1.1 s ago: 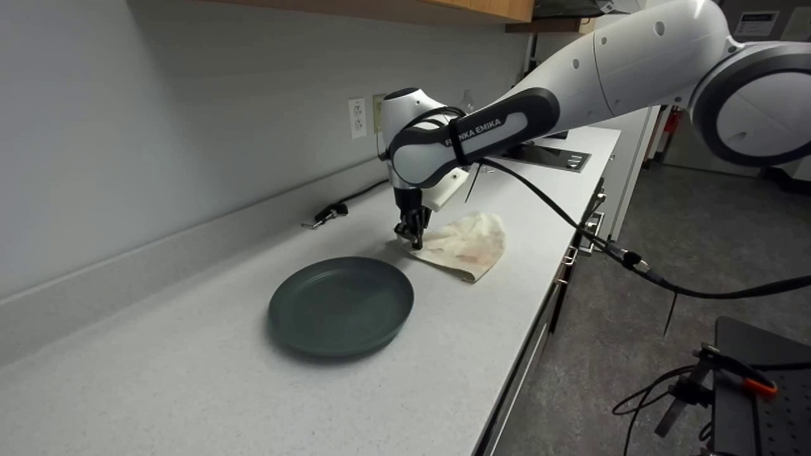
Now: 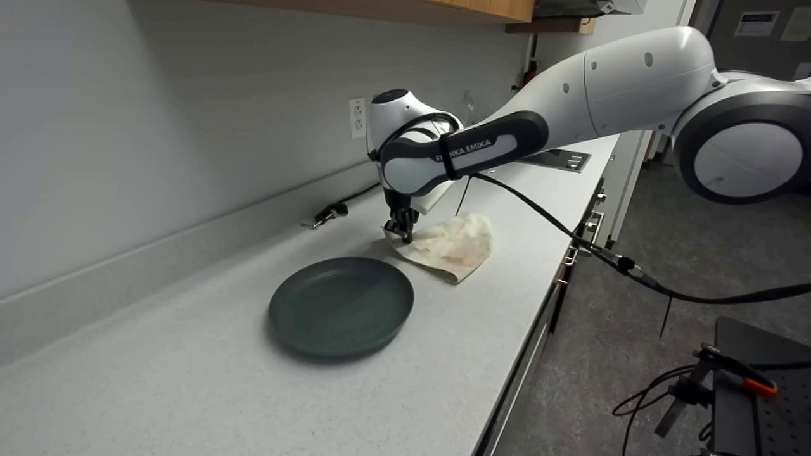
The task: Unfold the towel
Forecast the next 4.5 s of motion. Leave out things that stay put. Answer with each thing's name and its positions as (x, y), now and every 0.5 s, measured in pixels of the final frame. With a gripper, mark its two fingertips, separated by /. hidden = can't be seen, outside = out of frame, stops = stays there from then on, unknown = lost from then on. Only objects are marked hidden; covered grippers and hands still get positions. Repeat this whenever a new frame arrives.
gripper: (409, 240)/(408, 240) (418, 227)/(418, 227) (444, 209)/(444, 210) (477, 201)/(476, 202) (507, 185)/(507, 185) (545, 163)/(537, 174) (552, 151)/(539, 169) stops

